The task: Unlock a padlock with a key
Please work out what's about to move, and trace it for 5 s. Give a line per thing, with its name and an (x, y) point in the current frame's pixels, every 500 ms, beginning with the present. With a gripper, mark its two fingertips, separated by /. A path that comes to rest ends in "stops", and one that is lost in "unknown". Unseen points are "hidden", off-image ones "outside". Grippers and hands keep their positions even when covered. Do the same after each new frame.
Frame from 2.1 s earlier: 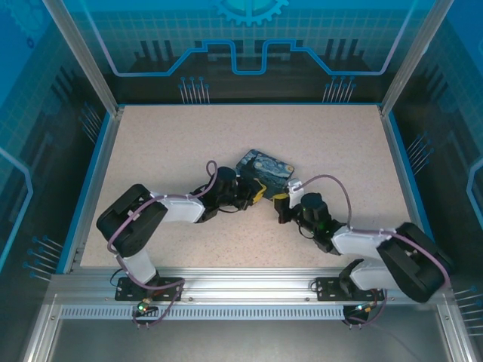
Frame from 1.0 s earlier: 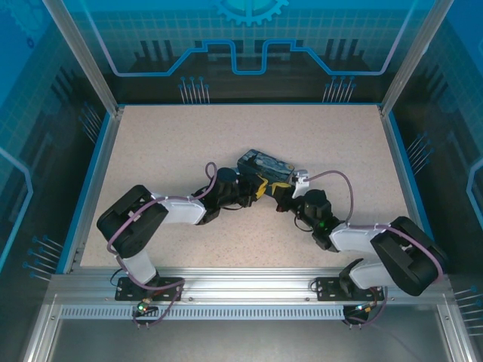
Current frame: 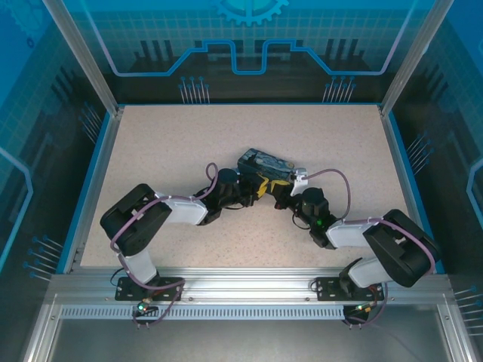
Starry Night tin box: (266, 173) (264, 170) (260, 167) (259, 168) (257, 168) (258, 170) (261, 174) (264, 179) (266, 180) stops
small blue padlock: (263, 186) (262, 186) (260, 186) (258, 187) (257, 189) (258, 192) (260, 195) (265, 200) (269, 202) stops
small silver key: hidden hidden hidden hidden hidden hidden (266, 201) (271, 207) stops
robot's left gripper: (265, 183)/(266, 180) (265, 183)/(265, 180) (262, 184)/(263, 180) (262, 183)/(263, 180) (259, 181)/(260, 177) (260, 192)/(261, 188) (249, 198)/(252, 183) (248, 197)/(251, 188) (258, 208)/(261, 200) (266, 203)/(269, 196) (268, 202)/(270, 196)
robot's right gripper: (275, 181)/(275, 181) (274, 181)/(274, 181) (271, 182)/(271, 182) (268, 182)/(268, 182) (264, 179)/(264, 179) (265, 192)/(265, 192) (267, 196)/(267, 196) (272, 205)/(272, 205) stops

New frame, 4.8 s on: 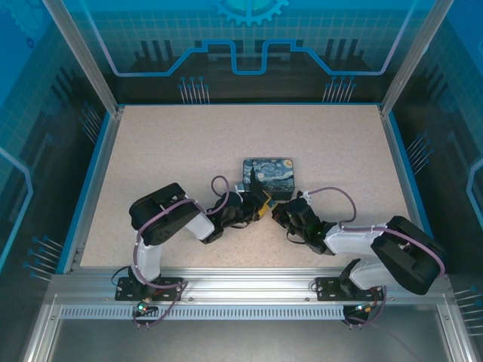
small blue padlock: (270, 201) (271, 200) (272, 200) (272, 201) (273, 201) (271, 198) (265, 192) (261, 189) hidden hidden hidden
small silver key: (275, 208) (275, 207) (275, 207) (276, 207) (277, 207) (274, 203) (267, 198) hidden hidden hidden hidden
robot's left gripper: (267, 202)/(270, 195) (269, 200)/(270, 198) (269, 200)/(270, 197) (271, 200)/(274, 193) (272, 198)/(272, 197) (271, 196)/(272, 195) (263, 190)/(264, 189) (262, 187)/(262, 186) stops
robot's right gripper: (275, 207)/(276, 207) (276, 205)/(276, 205) (276, 205)/(276, 205) (275, 206)/(275, 207) (276, 205)/(276, 205) (283, 202)/(292, 210) (277, 199)/(295, 192) (267, 204)/(277, 187) (265, 200)/(271, 185) (265, 193)/(268, 184) (265, 191)/(265, 191)

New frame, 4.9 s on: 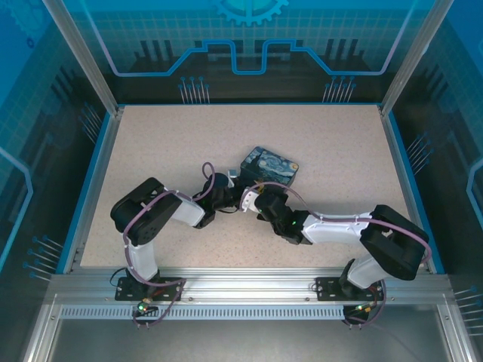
Starry Night tin box: (269, 171) (268, 172) (267, 174) (266, 177) (263, 179) (252, 173) stops
robot's left gripper: (262, 186)/(262, 185) (261, 187)/(262, 186) (261, 190)/(261, 189) (256, 196)/(257, 195) (243, 199)/(254, 193) (215, 171)/(231, 163) (212, 158)/(227, 152) (234, 151)/(245, 147) (242, 156)/(252, 152) stops
robot's right gripper: (265, 191)/(265, 191) (264, 191)/(264, 191) (259, 201)/(270, 193) (282, 179)/(304, 180) (277, 177)/(298, 185) (258, 152)/(275, 161) (277, 143)/(296, 149) (256, 202)/(270, 203) (253, 199)/(264, 199) (252, 198)/(260, 198) (251, 197)/(256, 197)

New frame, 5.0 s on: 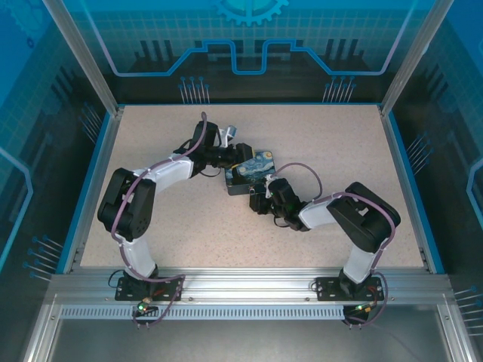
small blue padlock: (254, 195) (258, 195) (263, 195) (266, 191) (268, 187) stops
robot's left gripper: (244, 158)/(254, 154) (243, 159)/(253, 155) (242, 172)/(254, 169) stops
robot's right gripper: (251, 197)/(256, 198) (257, 197)/(259, 197) (263, 197)/(264, 197) (266, 193)/(267, 193) (268, 187)/(268, 187) (269, 187)/(270, 188) (265, 190)/(272, 191) (270, 190)/(278, 191) (267, 187)/(272, 188) (267, 188)/(268, 188) (271, 184)/(272, 184)

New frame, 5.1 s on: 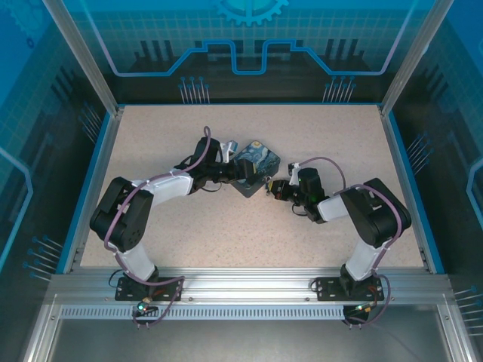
small blue padlock: (268, 185) (268, 182) (269, 180) (269, 182) (270, 183) (272, 181) (281, 174) (284, 180) (272, 208) (261, 213) (256, 213)
small silver key: (268, 194) (267, 190) (266, 188) (266, 190) (267, 191) (268, 189) (277, 181) (283, 189) (273, 218) (263, 222) (258, 222)
robot's left gripper: (243, 172)/(254, 169) (242, 173)/(254, 170) (241, 175)/(252, 172) (250, 160)/(262, 158) (253, 170)/(265, 167) (253, 169)/(265, 167) (253, 169)/(266, 167) (238, 166)/(250, 163) (216, 145)/(234, 142) (176, 158)/(195, 151) (172, 161)/(192, 154)
robot's right gripper: (272, 183)/(272, 183) (272, 179)/(273, 179) (273, 177)/(273, 177) (270, 179)/(270, 179) (273, 180)/(273, 180) (274, 178)/(274, 178) (283, 174)/(283, 174) (289, 178)/(289, 178) (275, 207)/(275, 207) (264, 212)/(264, 212) (258, 211)/(260, 212)

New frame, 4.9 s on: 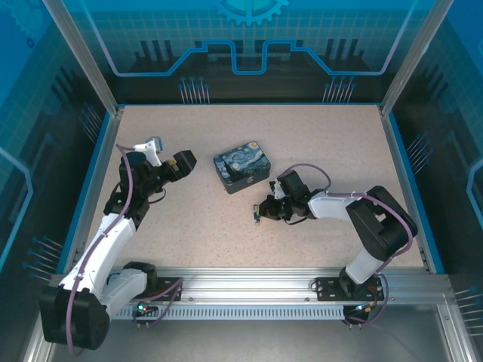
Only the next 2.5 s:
robot's left gripper: (172, 160)/(192, 153) (171, 162)/(191, 155) (164, 163)/(185, 155) (140, 161)/(166, 155) (143, 179)/(170, 174) (156, 175)/(181, 175)
robot's right gripper: (259, 212)/(260, 212) (259, 208)/(269, 211) (269, 194)/(291, 196) (305, 173)/(332, 176) (329, 182)/(356, 187) (315, 174)/(341, 174)

